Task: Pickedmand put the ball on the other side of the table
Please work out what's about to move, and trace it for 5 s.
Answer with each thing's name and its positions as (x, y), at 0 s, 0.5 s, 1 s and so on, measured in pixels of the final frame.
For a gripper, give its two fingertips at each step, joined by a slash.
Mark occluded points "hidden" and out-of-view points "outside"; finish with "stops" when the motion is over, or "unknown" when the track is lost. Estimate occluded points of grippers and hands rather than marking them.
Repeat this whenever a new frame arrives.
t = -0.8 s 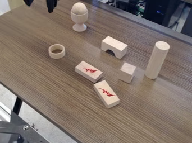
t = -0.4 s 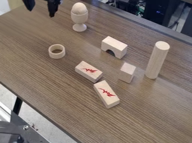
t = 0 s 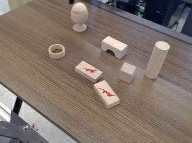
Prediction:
wooden ball: (80, 10) (80, 10) (80, 10) (80, 10) (80, 10) (79, 10) (73, 8) (66, 6) (59, 4) (55, 14) (50, 24)
black robot gripper: (50, 0)/(71, 4) outside outside outside (71, 5)/(90, 7) (71, 7)/(87, 9) (65, 5)/(80, 7) (58, 3)/(74, 5) (51, 1)/(67, 3) (46, 10)/(62, 13) (42, 20)/(57, 22)

